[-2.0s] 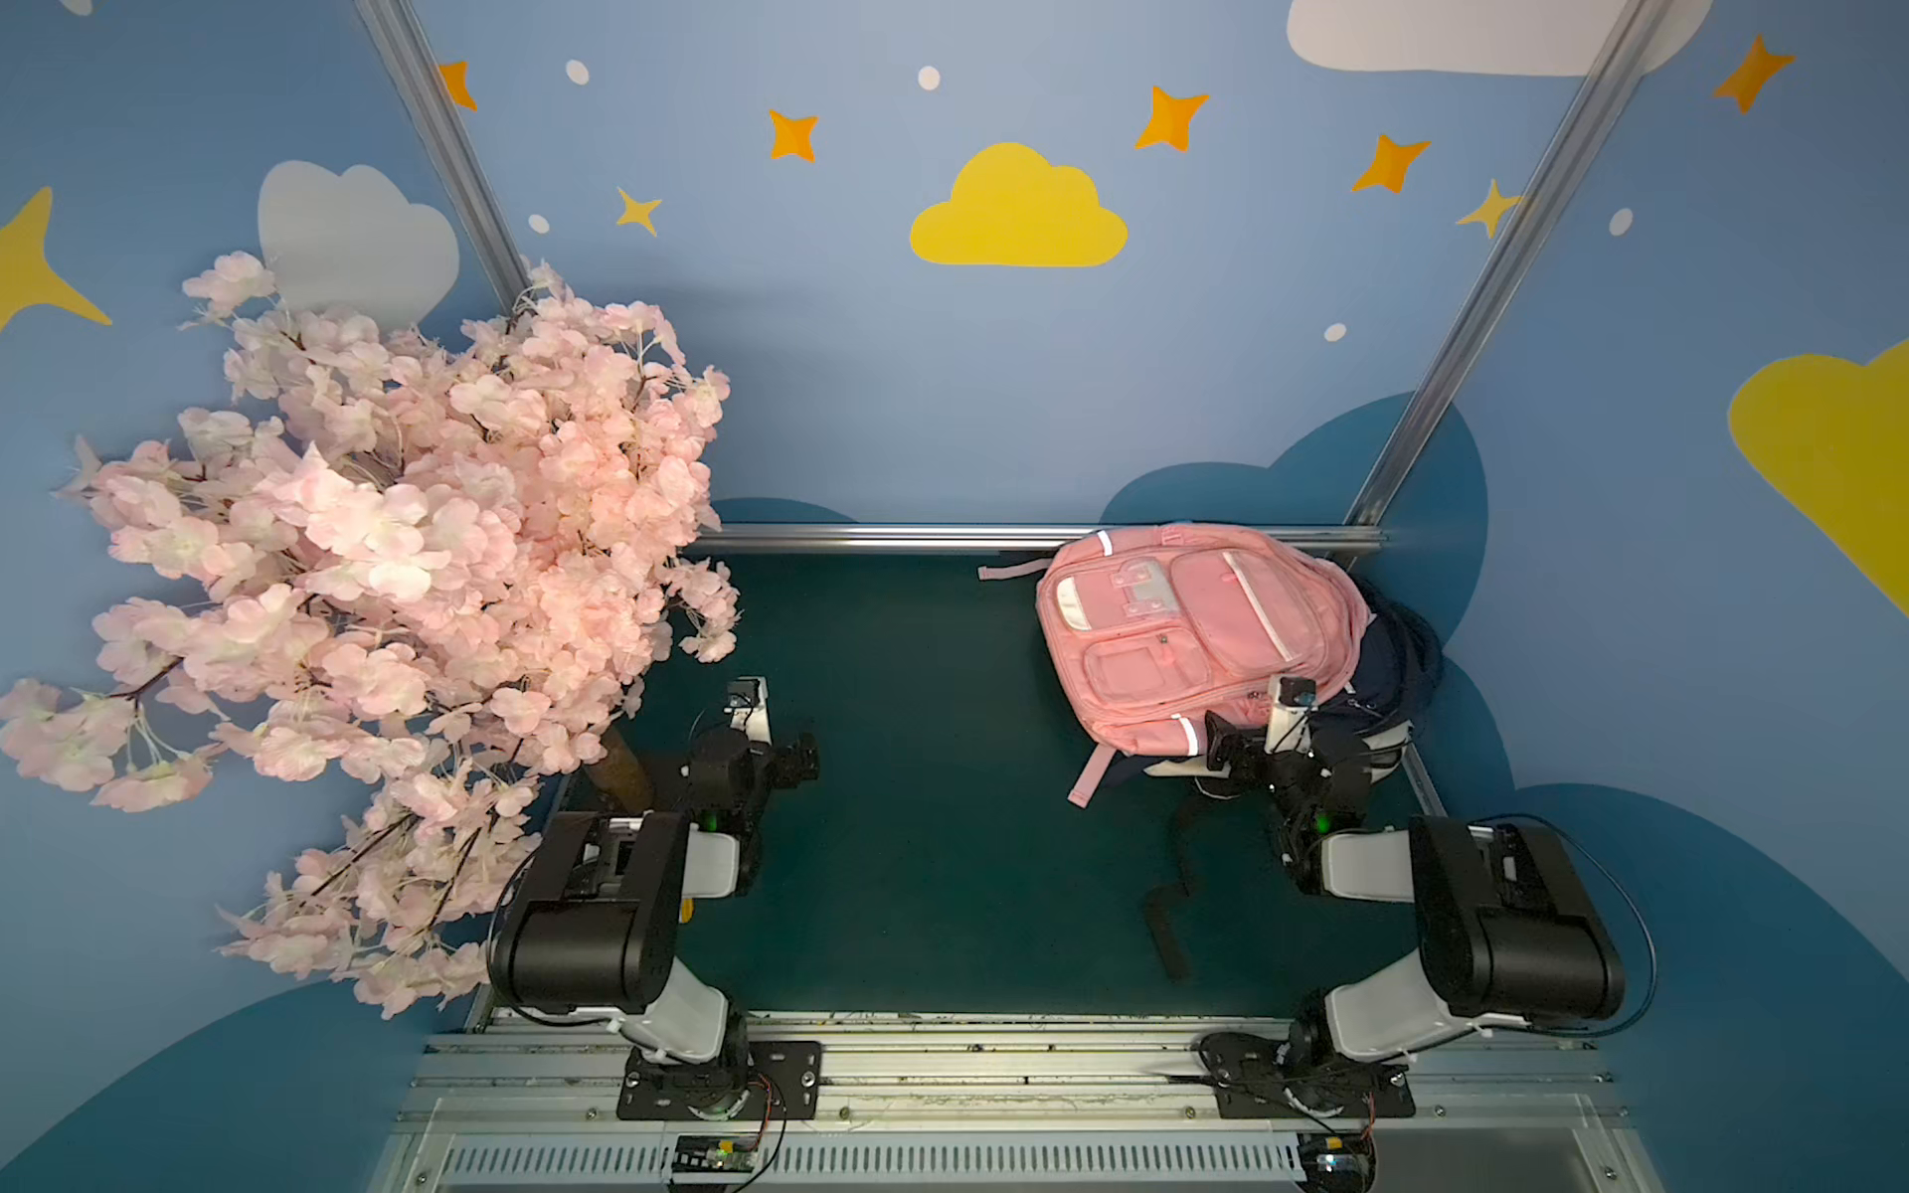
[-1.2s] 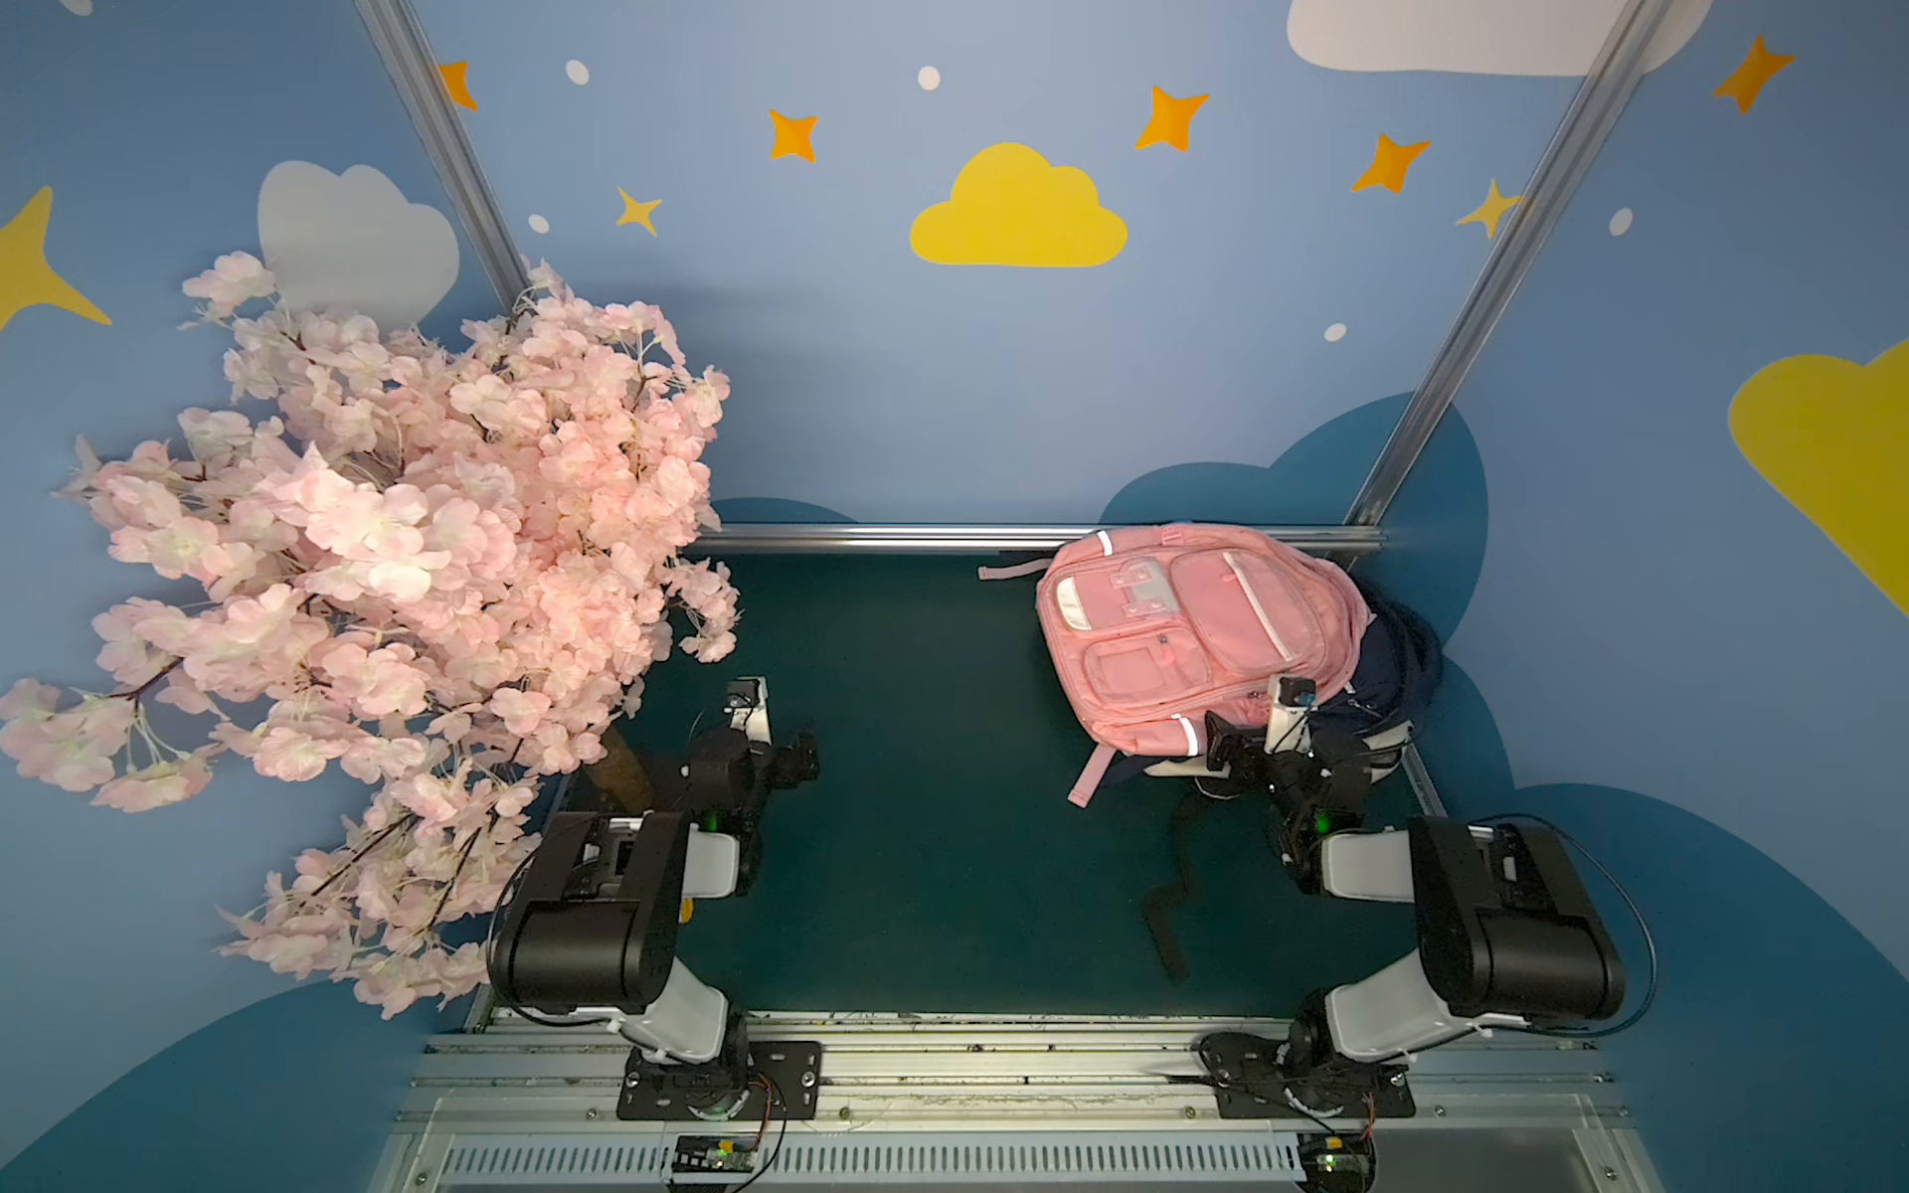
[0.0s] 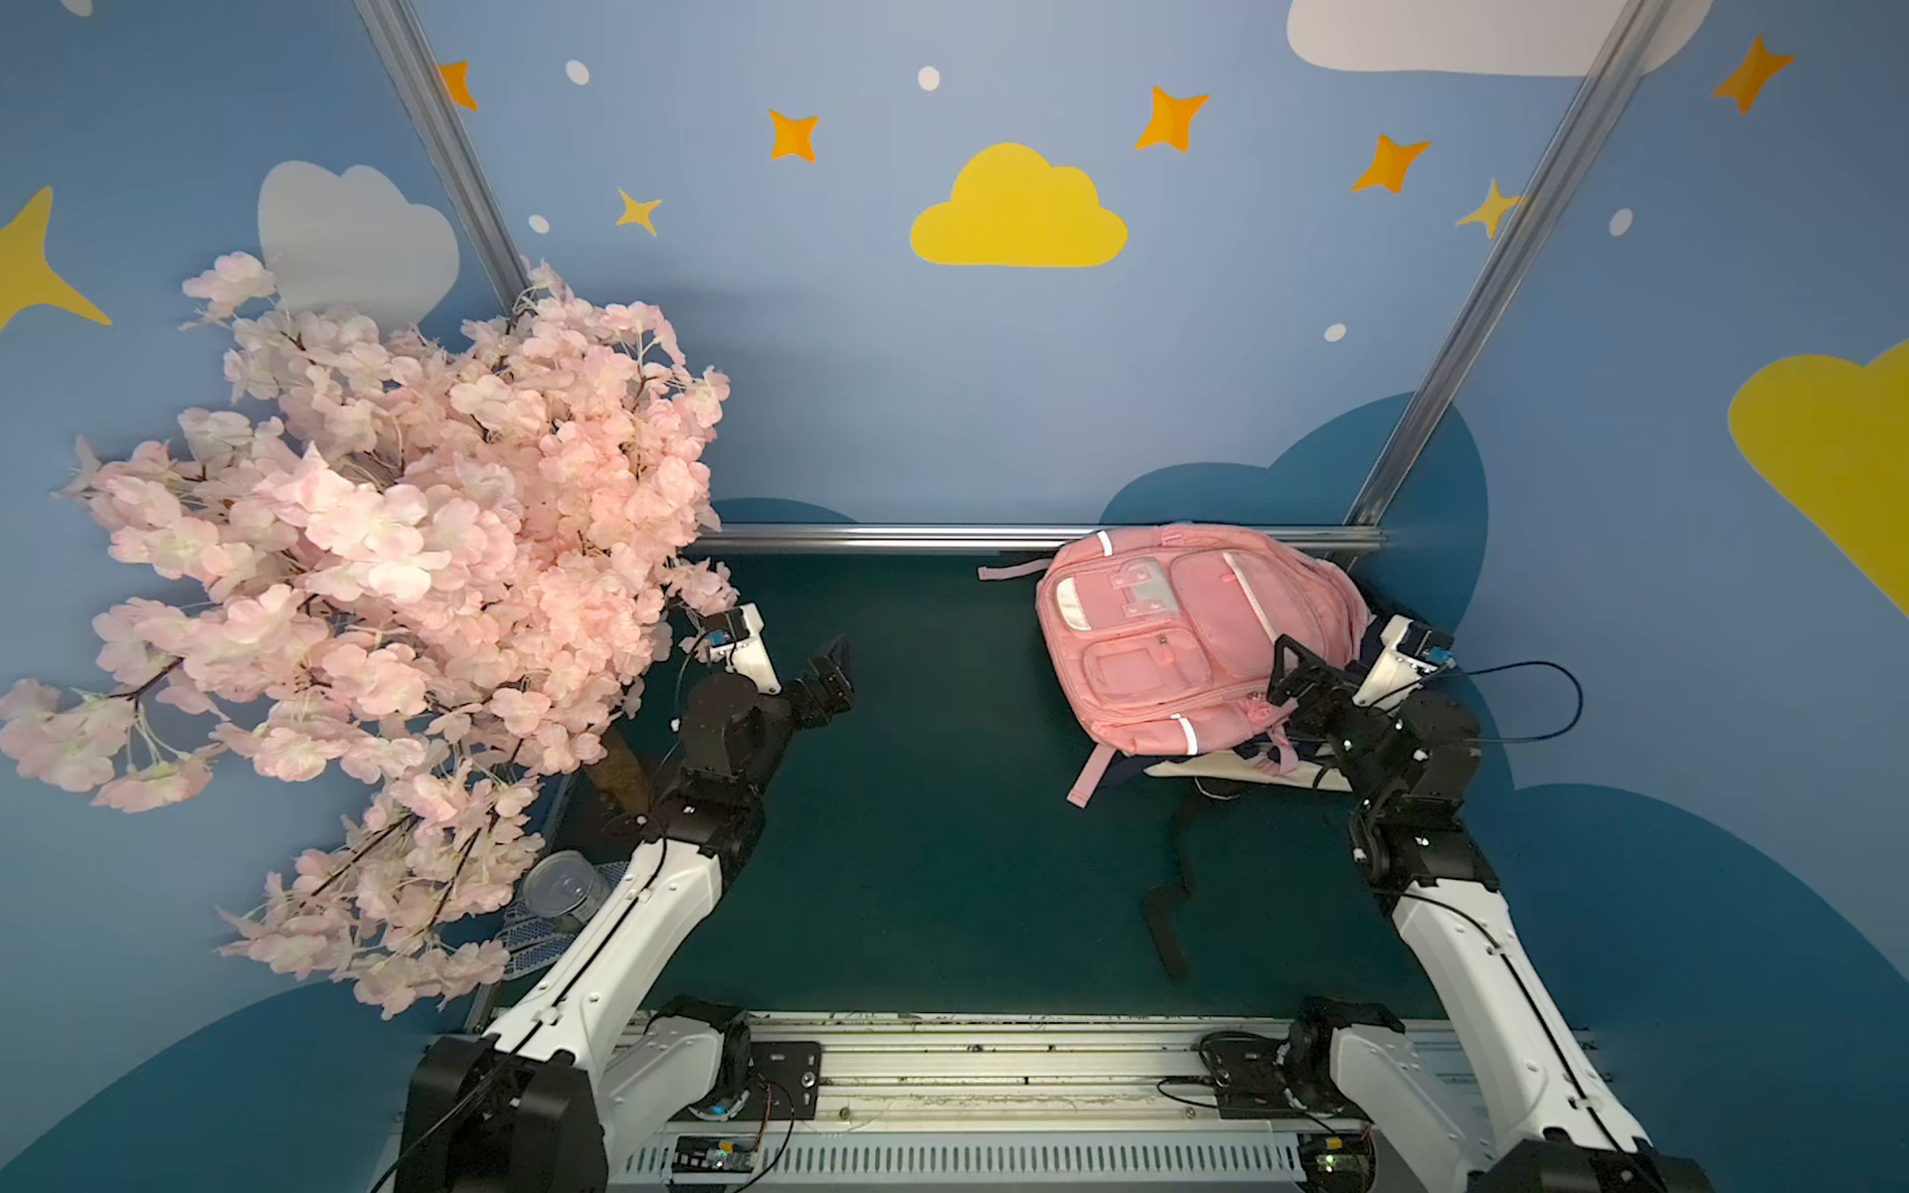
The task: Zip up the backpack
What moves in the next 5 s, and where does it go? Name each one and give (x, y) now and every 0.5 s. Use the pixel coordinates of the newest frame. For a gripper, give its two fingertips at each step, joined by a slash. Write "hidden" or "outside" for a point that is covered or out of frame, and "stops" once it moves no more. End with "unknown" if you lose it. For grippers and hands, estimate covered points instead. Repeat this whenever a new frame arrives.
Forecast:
pink backpack: (1193, 635) (1193, 635) (1196, 635) (1196, 635) (1151, 638) (1020, 701) (1011, 704) (995, 709) (979, 714) (971, 724) (968, 737)
robot's left gripper: (774, 653)/(842, 639) (945, 653)/(1002, 643) (1053, 675)/(1094, 662) (1079, 671)/(1090, 667) (1022, 660)/(1030, 659) (888, 708)/(897, 706) (833, 728)/(901, 717) (885, 829)/(942, 809) (853, 788)/(862, 784) (803, 749)/(829, 739) (878, 765)/(934, 755)
robot's right gripper: (1283, 640)/(1348, 663) (1313, 649)/(1363, 695) (1322, 672)/(1353, 710) (1312, 679)/(1313, 680) (1275, 649)/(1275, 650) (1115, 749)/(1116, 749) (1136, 718)/(1195, 729) (1129, 672)/(1175, 684) (1103, 718)/(1105, 718) (1041, 842)/(1058, 841) (1084, 765)/(1132, 763)

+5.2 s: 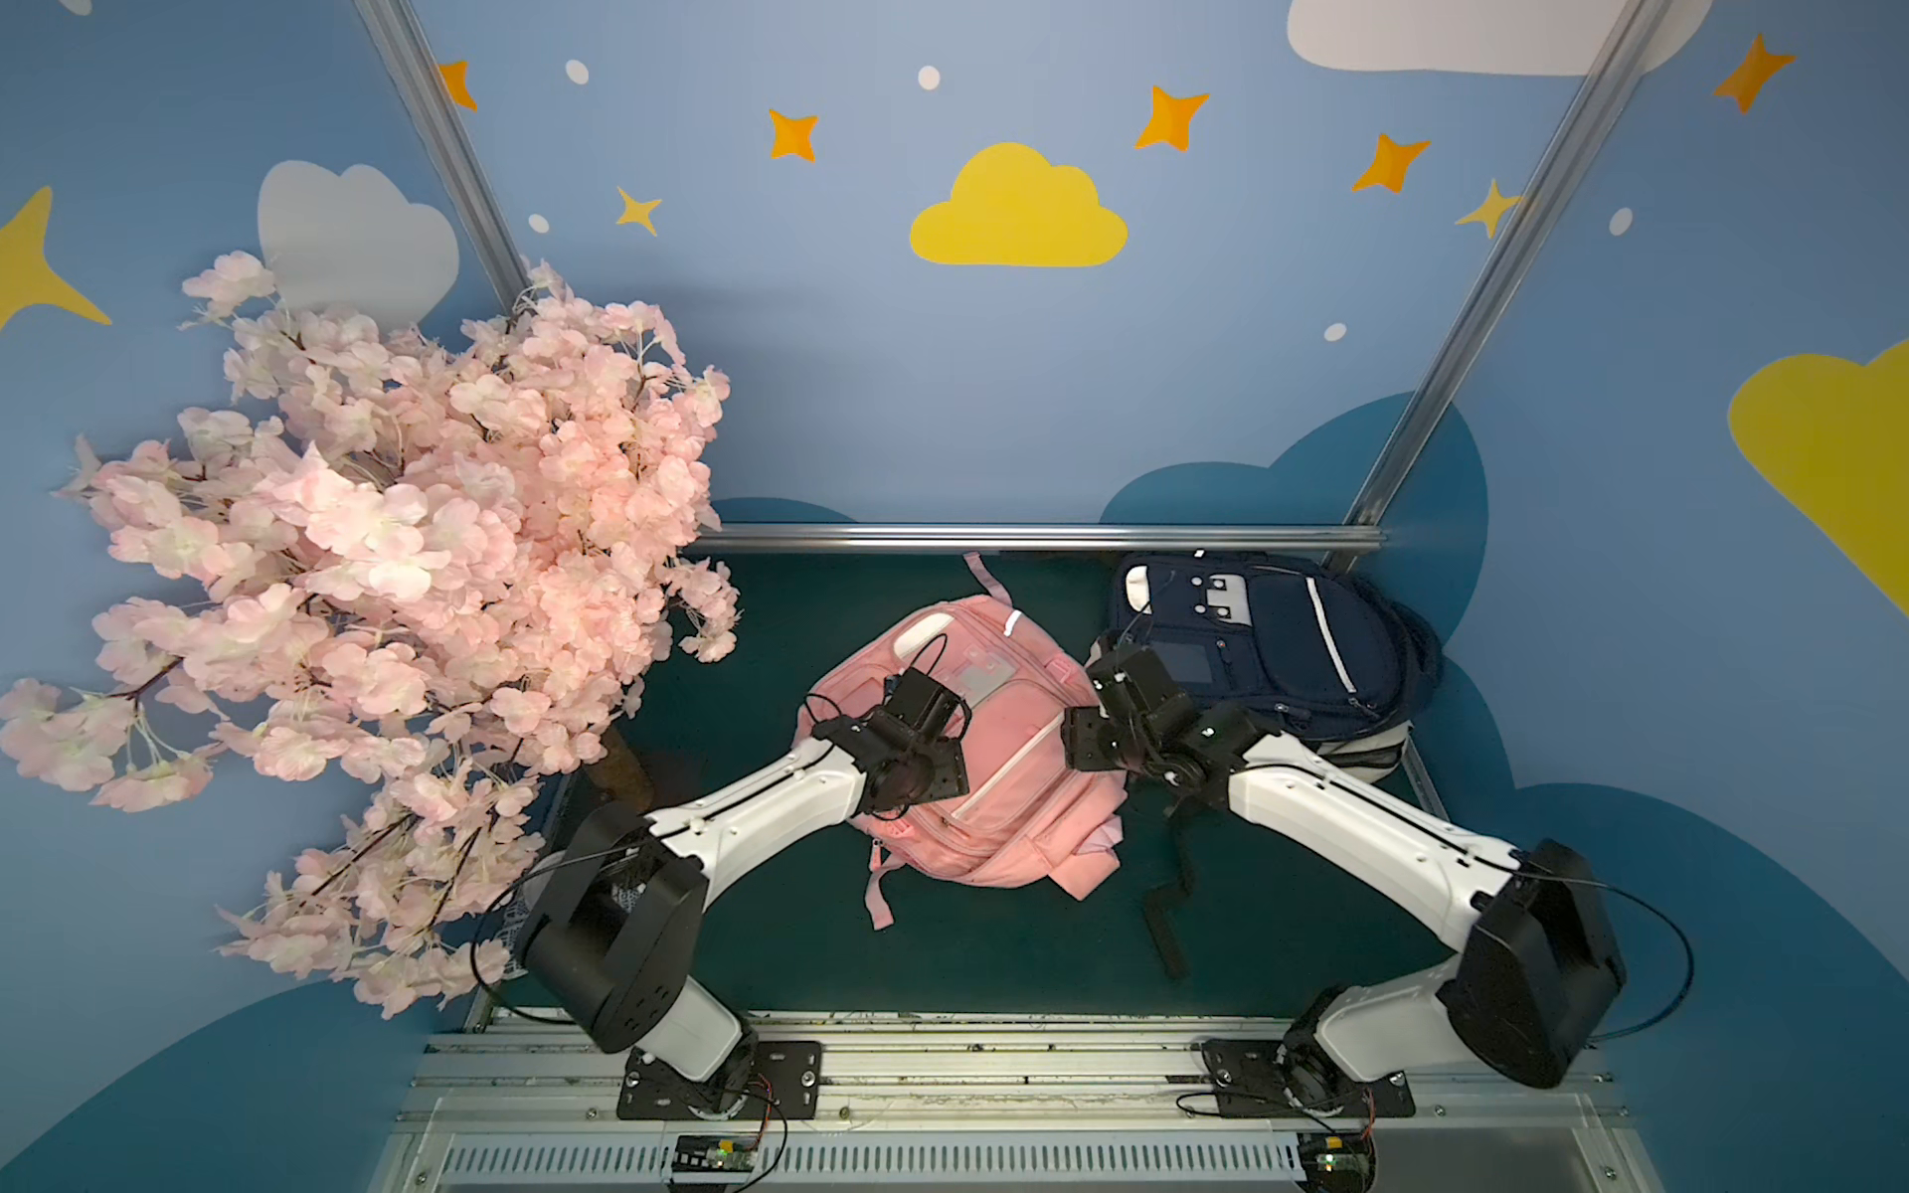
robot's left gripper: (907, 781)/(957, 771) (924, 794)/(952, 784) (931, 775)/(933, 774) (934, 761)/(936, 760) (937, 762)/(939, 762) (938, 763)/(940, 762) (942, 763)/(943, 763) (947, 756)/(949, 755) (948, 755)/(950, 755) (931, 752)/(932, 751) (906, 768)/(933, 755)
robot's right gripper: (1064, 732)/(1111, 730) (1044, 819)/(1080, 813) (1024, 810)/(1061, 798) (973, 841)/(993, 831) (965, 825)/(979, 819) (968, 843)/(981, 837) (966, 834)/(978, 829) (968, 823)/(985, 816) (975, 814)/(976, 814) (989, 831)/(990, 831) (987, 829)/(987, 829)

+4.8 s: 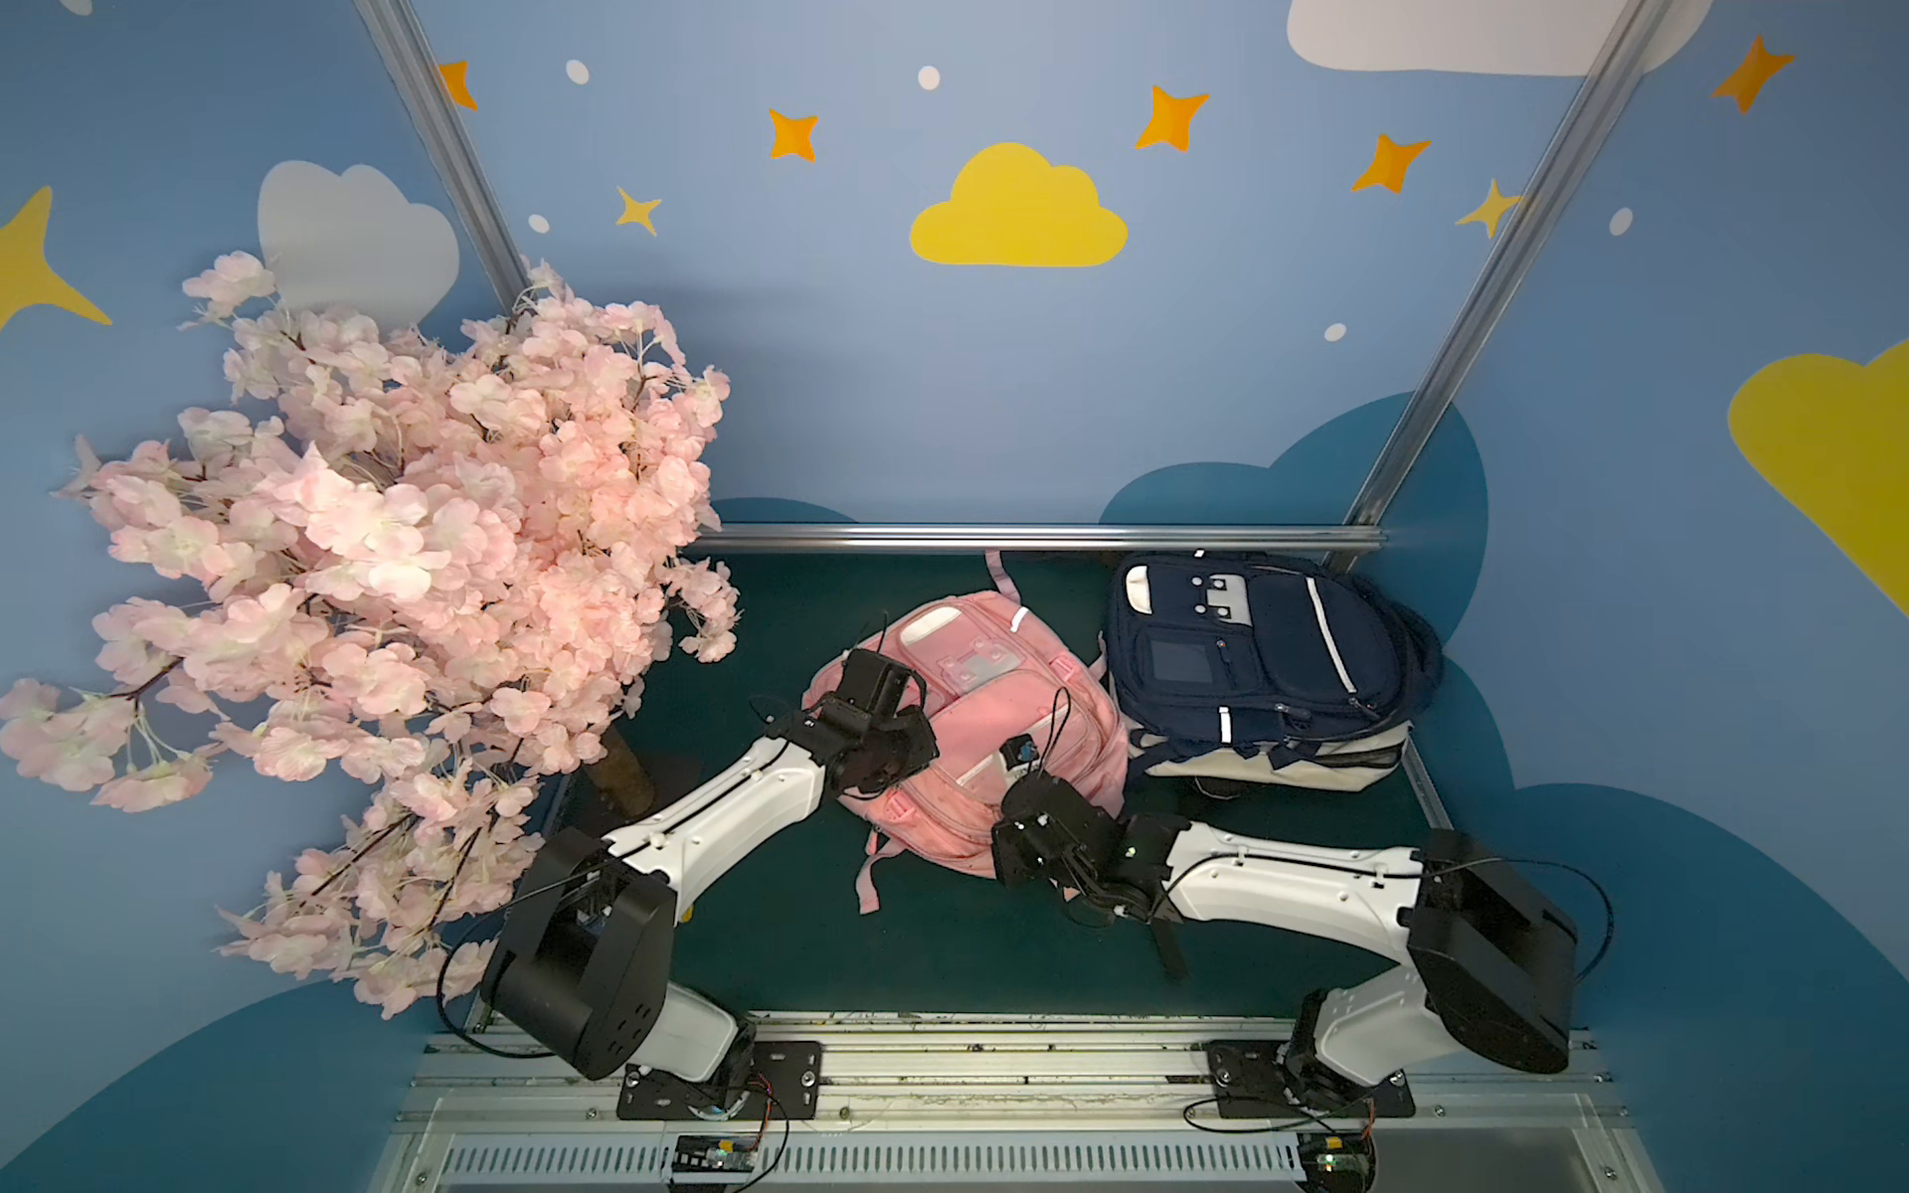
pink backpack: (966, 737) (956, 744) (952, 746) (946, 750) (938, 756) stops
robot's left gripper: (921, 747)/(925, 746) (906, 803)/(941, 782) (928, 798)/(933, 794) (908, 787)/(912, 784) (897, 828)/(932, 804) (903, 831)/(910, 826) (877, 807)/(883, 802) (887, 796)/(942, 800) (929, 787)/(975, 814) (935, 782)/(966, 804) (950, 798)/(955, 802)
robot's right gripper: (1001, 827)/(1001, 827) (962, 840)/(963, 840) (965, 850)/(966, 850) (1001, 824)/(1001, 823) (978, 844)/(979, 844) (967, 859)/(968, 858) (1003, 822)/(1003, 822) (994, 822)/(994, 822) (992, 808)/(993, 807) (991, 808)/(992, 808) (1009, 801)/(1010, 801)

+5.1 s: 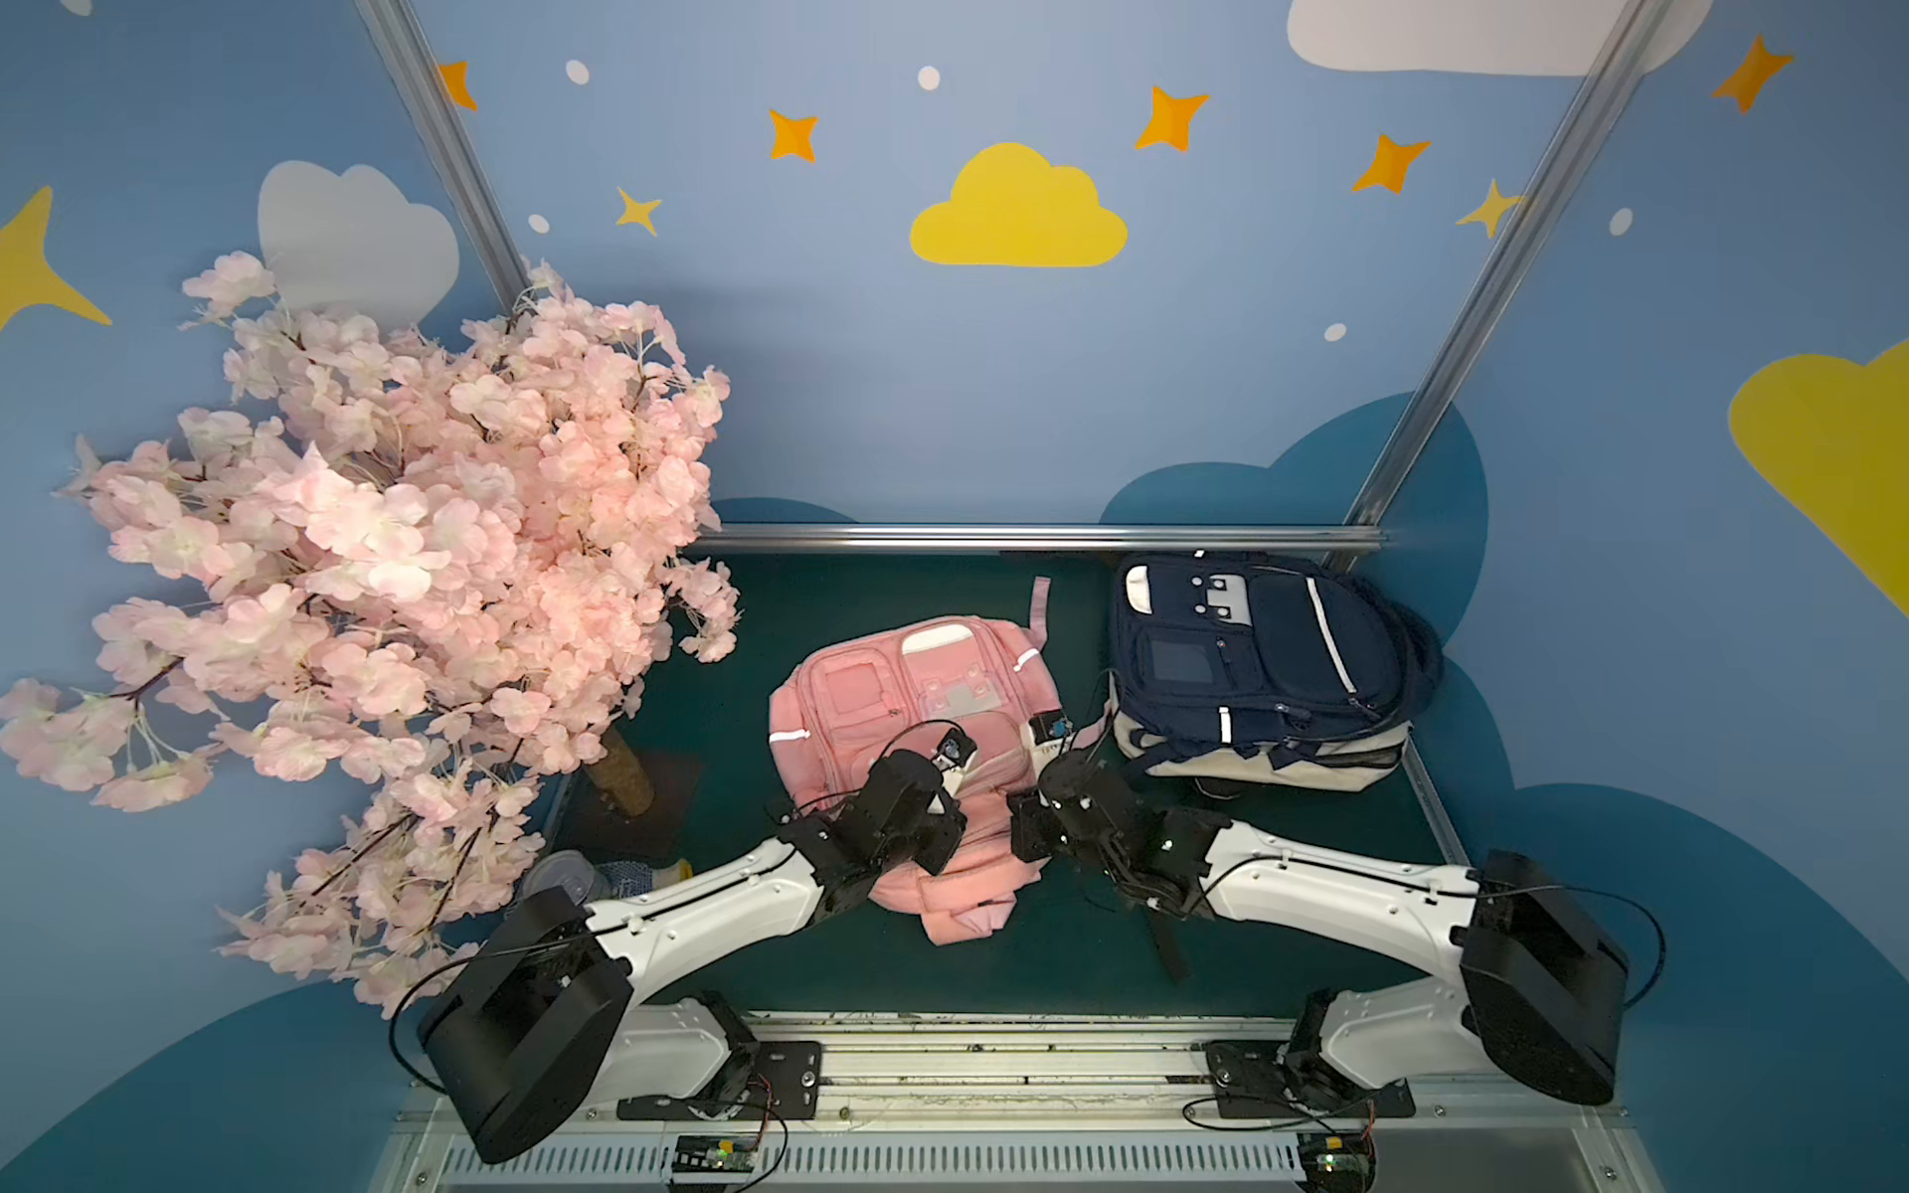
pink backpack: (925, 764) (916, 769) (909, 778) (906, 784) (905, 790) (908, 798) (910, 796) (911, 798) (915, 796) (938, 781) (977, 762)
robot's left gripper: (949, 799)/(953, 802) (941, 803)/(953, 813) (969, 776)/(998, 801) (982, 792)/(991, 801) (972, 811)/(973, 813) (969, 828)/(970, 830) (983, 797)/(1004, 817) (825, 767)/(883, 765) (794, 790)/(835, 776) (839, 781)/(846, 778) (888, 804)/(893, 803)
robot's right gripper: (1014, 797)/(1014, 797) (1035, 789)/(1036, 789) (1015, 811)/(1015, 811) (1021, 801)/(1022, 800) (1026, 783)/(1027, 783) (1011, 763)/(1011, 763) (1046, 770)/(1083, 768) (1037, 812)/(1079, 817) (1021, 837)/(1058, 842) (1062, 795)/(1062, 795) (1112, 686)/(1113, 686)

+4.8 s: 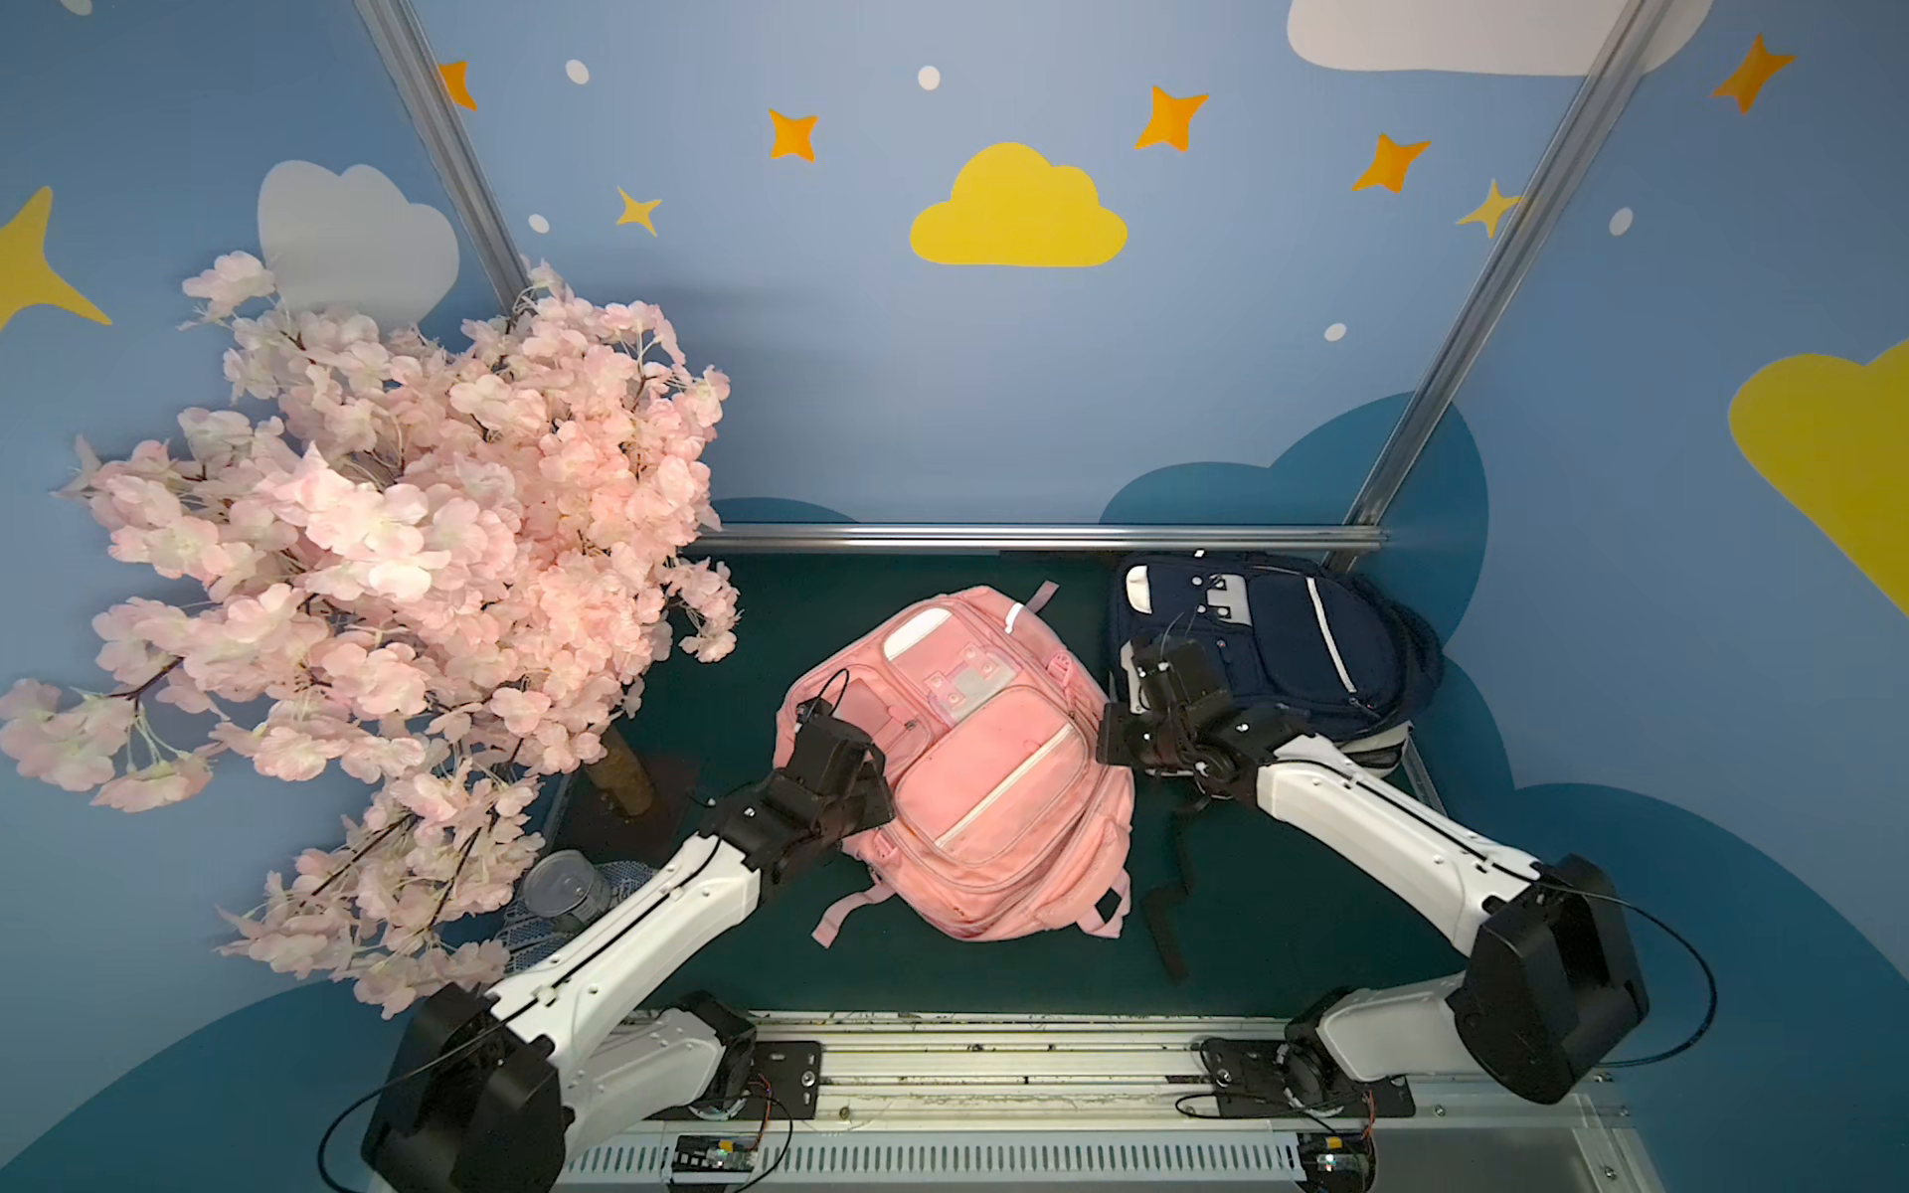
pink backpack: (966, 767) (990, 762) (1002, 781) (1004, 779) (1005, 777) (1005, 775) (1002, 772) (992, 765) (982, 760) (972, 755) (963, 751)
robot's left gripper: (872, 788)/(878, 786) (913, 835)/(927, 830) (855, 824)/(893, 804) (874, 839)/(905, 821) (902, 831)/(912, 825) (910, 827)/(915, 824) (909, 822)/(912, 820) (888, 766)/(890, 764) (878, 782)/(912, 763) (903, 829)/(931, 813) (908, 806)/(910, 804)
robot's right gripper: (1104, 730)/(1105, 730) (1106, 682)/(1112, 682) (1068, 687)/(1114, 687) (970, 867)/(1005, 865) (944, 881)/(975, 885) (951, 891)/(974, 895) (966, 884)/(967, 884) (1006, 878)/(1007, 878) (992, 865)/(993, 865) (963, 866)/(963, 866) (967, 876)/(968, 876)

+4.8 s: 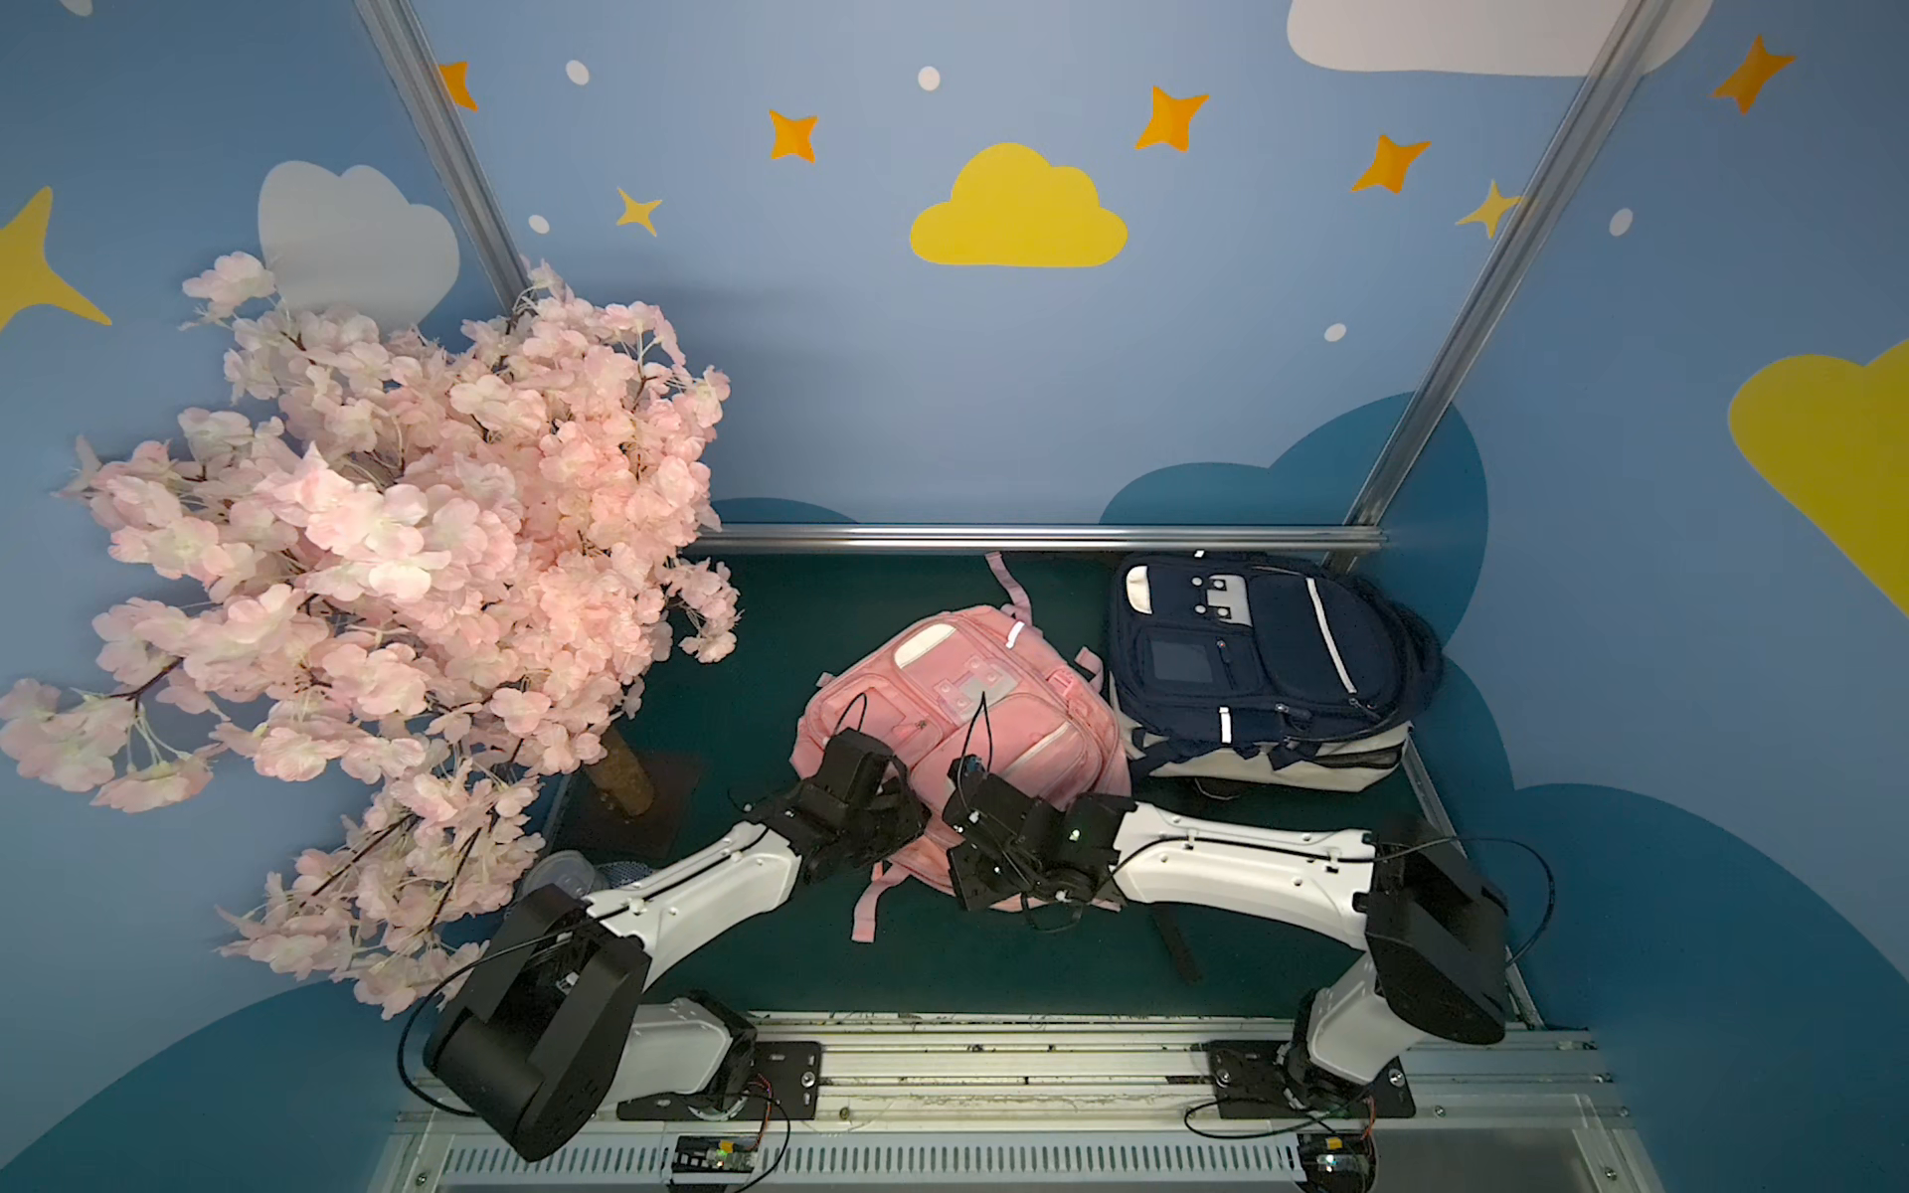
robot's left gripper: (916, 816)/(925, 810) (894, 790)/(897, 788) (868, 804)/(902, 782) (892, 835)/(916, 818) (906, 821)/(912, 817) (892, 789)/(897, 785) (838, 788)/(870, 764) (862, 829)/(888, 807) (870, 817)/(872, 815) (852, 801)/(860, 794) (866, 828)/(895, 805)
robot's right gripper: (960, 875)/(961, 875) (1006, 866)/(1007, 866) (971, 862)/(972, 862) (945, 874)/(945, 874) (967, 874)/(968, 874) (1016, 832)/(1017, 832) (933, 851)/(934, 851) (911, 856)/(912, 856) (918, 862)/(919, 861) (965, 852)/(966, 851) (923, 849)/(923, 849)

